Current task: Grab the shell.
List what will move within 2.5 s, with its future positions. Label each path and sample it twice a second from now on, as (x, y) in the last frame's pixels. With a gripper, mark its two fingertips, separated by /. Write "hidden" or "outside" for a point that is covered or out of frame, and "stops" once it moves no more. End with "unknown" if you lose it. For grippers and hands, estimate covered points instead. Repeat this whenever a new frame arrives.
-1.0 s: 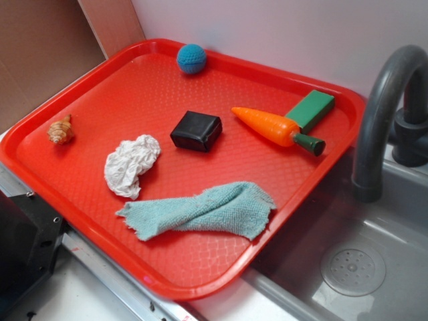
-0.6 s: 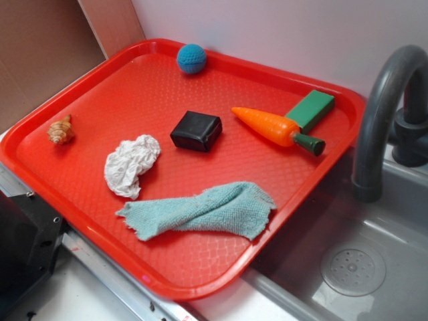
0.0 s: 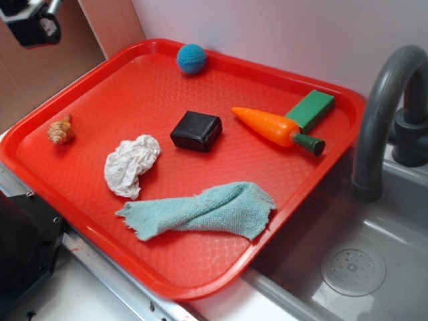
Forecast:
robot's right gripper: outside/(46, 45) (22, 87)/(75, 82) (40, 101)/(88, 97) (43, 117)/(89, 112) (45, 135)/(90, 132) (61, 134)/(88, 131)

